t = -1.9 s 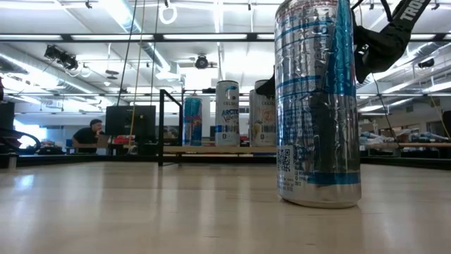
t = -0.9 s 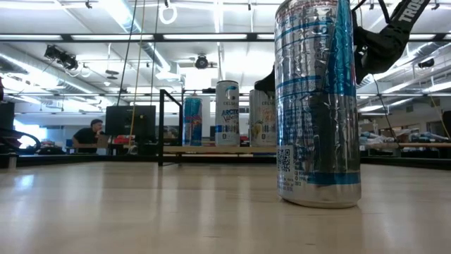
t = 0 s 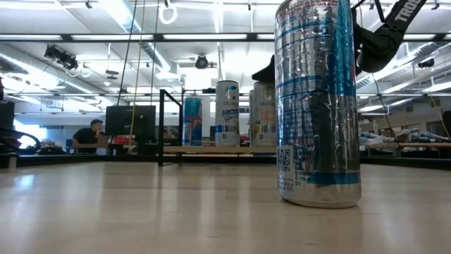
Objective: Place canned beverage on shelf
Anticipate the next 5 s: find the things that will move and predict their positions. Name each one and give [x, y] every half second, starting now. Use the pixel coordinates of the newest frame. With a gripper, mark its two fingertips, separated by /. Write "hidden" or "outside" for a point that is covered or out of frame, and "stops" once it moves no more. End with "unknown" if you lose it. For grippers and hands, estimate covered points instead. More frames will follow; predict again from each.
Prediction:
blue and silver Red Bull can: [317, 101] [317, 101] [317, 101] [317, 101] [317, 101] [317, 101] [320, 100] [319, 100] [292, 102] [211, 87] [200, 98]
robot's left gripper: outside [137, 2]/outside [153, 26]/[152, 11] [170, 42]/[166, 19] [180, 37]/[172, 6] [185, 32]/outside [186, 32]/[178, 0] [188, 29]/outside [190, 32]/[185, 3] [192, 41]/[193, 22] [187, 27]/[190, 13]
robot's right gripper: [253, 75]/[265, 76] [261, 31]/[270, 38] outside/[282, 5] outside/[300, 6] outside/[293, 20] outside/[280, 37] outside/[280, 38] [338, 14]/[267, 56] [295, 30]/[255, 59] [206, 34]/[202, 55] [190, 61]/[205, 73]

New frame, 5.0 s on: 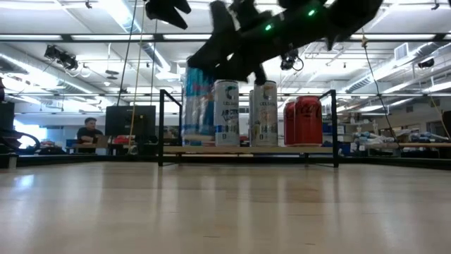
blue and silver Red Bull can: [200, 98] [191, 113] [183, 125] [184, 128] [184, 131] [179, 131] stops
robot's left gripper: [187, 27]/[190, 13] [181, 36]/[185, 25] [182, 36]/[185, 25] [182, 36]/[185, 25] [182, 36]/[185, 25] [182, 36]/[185, 25] [167, 46]/[169, 36] [159, 48]/[159, 37] [172, 63]/[166, 54] [182, 89]/[181, 83] [183, 109]/[182, 103]
robot's right gripper: [190, 61]/[205, 73] [167, 88]/[187, 93] [171, 94]/[191, 100] [176, 98]/[195, 105] [173, 100]/[191, 108] [167, 100]/[190, 111] [163, 78]/[185, 90] [193, 15]/[206, 30] outside outside outside

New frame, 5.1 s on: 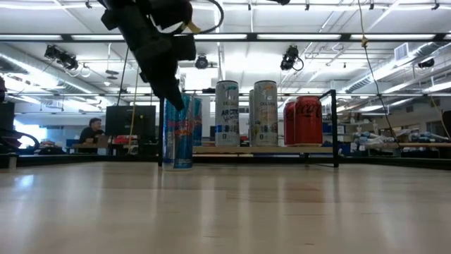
blue and silver Red Bull can: [178, 131] [178, 131] [185, 111] [189, 91] [189, 99] [190, 114] stops
robot's left gripper: [182, 113]/[182, 108] [182, 115]/[182, 111] [189, 97]/[188, 93] [194, 71]/[193, 66] [192, 87]/[192, 83] [192, 102]/[192, 100] [194, 105]/[194, 102] [193, 105]/[194, 103] [193, 106]/[194, 103] [194, 80]/[195, 74] [160, 10]/outside
robot's right gripper: outside outside outside outside/[245, 0] outside/[245, 1] outside/[246, 4] outside/[246, 4] outside/[246, 4] outside/[246, 4] outside outside

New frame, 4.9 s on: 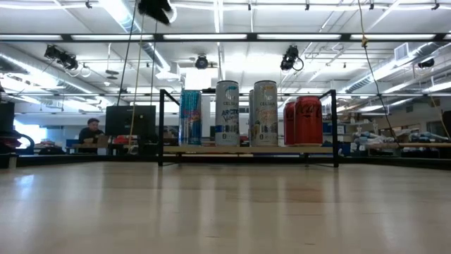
robot's left gripper: [171, 27]/[172, 17] outside [104, 32]/[99, 18] [127, 72]/[128, 62] [128, 101]/[130, 97] [126, 106]/[129, 101] [127, 105]/[130, 97] [127, 105]/[130, 97] [128, 99]/[129, 89] [122, 68]/[108, 50] [121, 66]/[105, 47]
robot's right gripper: outside outside [360, 6]/[338, 29] [356, 35]/[338, 55] [355, 50]/[336, 67] [352, 74]/[335, 85] [361, 88]/[339, 98] [364, 93]/[341, 103] [354, 71]/[337, 85] [345, 43]/[337, 61] [349, 30]/[342, 50]

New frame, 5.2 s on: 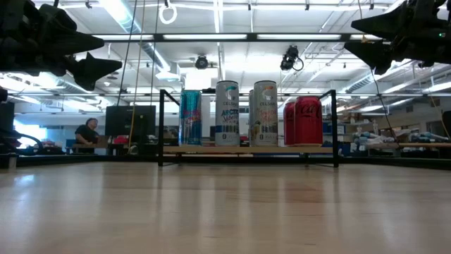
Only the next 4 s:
robot's left gripper: [121, 66]/[105, 47] [121, 66]/[105, 48] [121, 67]/[106, 48] [125, 72]/[116, 56] stops

